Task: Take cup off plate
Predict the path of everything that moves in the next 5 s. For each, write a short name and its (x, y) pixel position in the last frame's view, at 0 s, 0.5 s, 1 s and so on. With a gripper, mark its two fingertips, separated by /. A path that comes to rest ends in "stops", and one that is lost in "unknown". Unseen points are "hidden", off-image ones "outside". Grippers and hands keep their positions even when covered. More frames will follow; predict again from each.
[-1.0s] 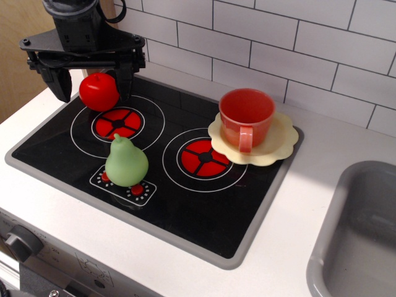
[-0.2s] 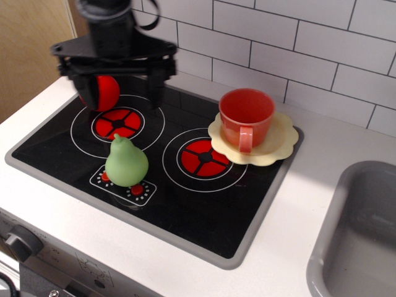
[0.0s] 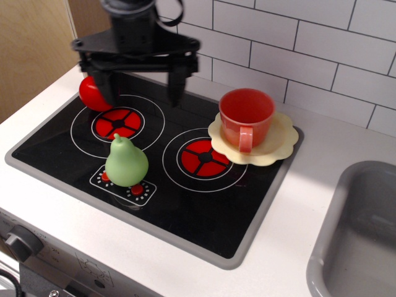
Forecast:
red cup: (246, 118) (246, 118) (246, 118) (246, 118) (246, 116) (240, 111) (206, 91) (173, 98) (162, 103) (154, 121) (155, 126)
black robot gripper: (112, 104)/(174, 105) (176, 126)/(239, 124) (217, 150)/(277, 146) (221, 155)/(274, 150) (231, 152)/(263, 151) (234, 146)/(254, 145) (208, 126)/(229, 122) (196, 136)/(212, 127) (195, 137)/(209, 126) (187, 151)/(199, 140) (187, 160)/(202, 145)

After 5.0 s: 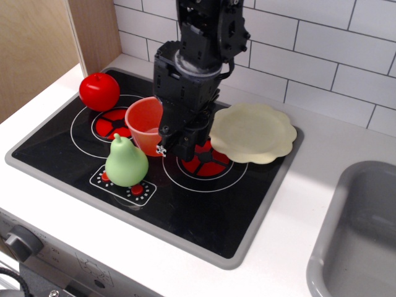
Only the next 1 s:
black robot gripper: (187, 160)/(202, 145) (182, 161)/(211, 131) (200, 150)/(241, 120)

